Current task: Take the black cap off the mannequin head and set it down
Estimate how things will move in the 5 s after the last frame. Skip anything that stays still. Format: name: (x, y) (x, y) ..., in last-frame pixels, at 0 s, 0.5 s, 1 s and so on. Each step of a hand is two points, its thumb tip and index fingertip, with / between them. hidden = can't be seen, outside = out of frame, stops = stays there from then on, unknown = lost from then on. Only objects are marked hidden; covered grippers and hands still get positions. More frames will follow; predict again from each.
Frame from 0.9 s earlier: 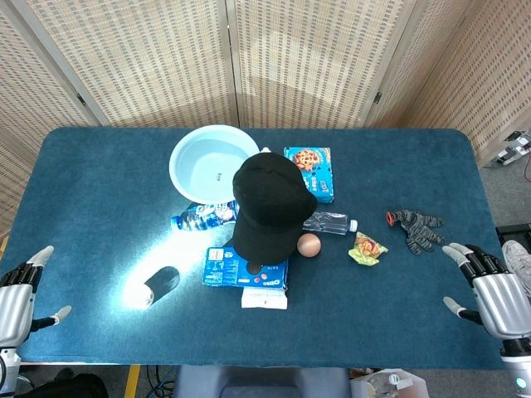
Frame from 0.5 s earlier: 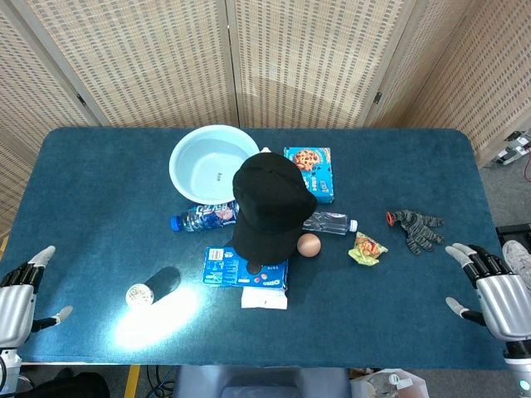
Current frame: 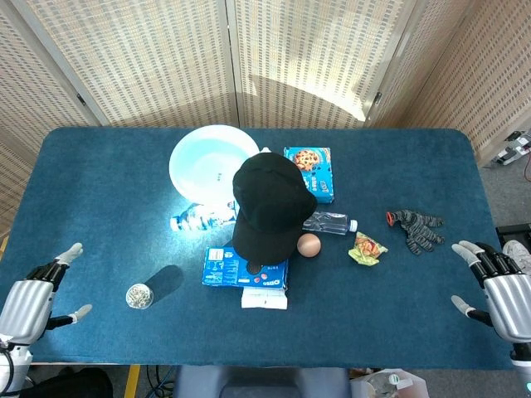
black cap: (271, 207) (271, 207) (271, 207) (271, 207) (271, 207) (271, 207) (271, 205) (270, 202) (269, 199) (263, 184) (244, 144)
left robot hand: (90, 307)/(81, 250) (153, 303)/(166, 262) (199, 293)/(216, 261) (224, 277)/(240, 251) (241, 266)/(255, 244) (252, 261)/(262, 239) (257, 262)/(266, 234) (253, 255)/(261, 231) (245, 245)/(251, 227) (242, 230)/(247, 210) (230, 188)/(232, 171)
right robot hand: (452, 297)/(453, 246) (453, 298)/(453, 247) (458, 300)/(459, 249) (463, 301)/(465, 250) (471, 304)/(475, 252) (475, 305)/(481, 253) stops

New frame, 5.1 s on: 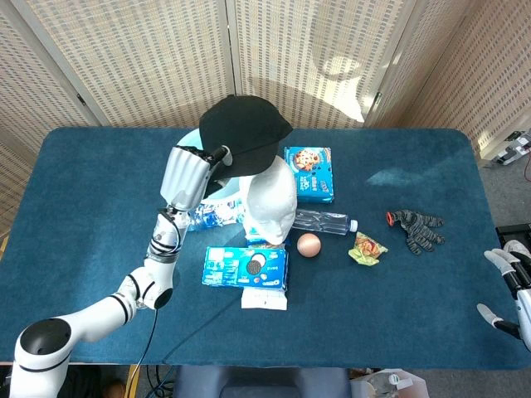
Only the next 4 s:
black cap: (240, 136) (178, 153) (130, 193) (127, 217) (139, 221) (144, 225) (137, 232) stops
left robot hand: (227, 180)/(229, 163) (163, 192)/(160, 179) (116, 232)/(114, 220) (108, 254)/(110, 243) (127, 258)/(130, 246) (135, 269)/(139, 252) (120, 279)/(131, 240) (104, 278)/(106, 223) (80, 298)/(70, 247)
right robot hand: (478, 305)/(485, 253) (468, 303)/(472, 250) (461, 300)/(463, 249) (457, 302)/(459, 250) (459, 303)/(460, 250) (464, 304)/(466, 252) (465, 303)/(467, 251) (466, 303)/(469, 251) (452, 306)/(448, 255)

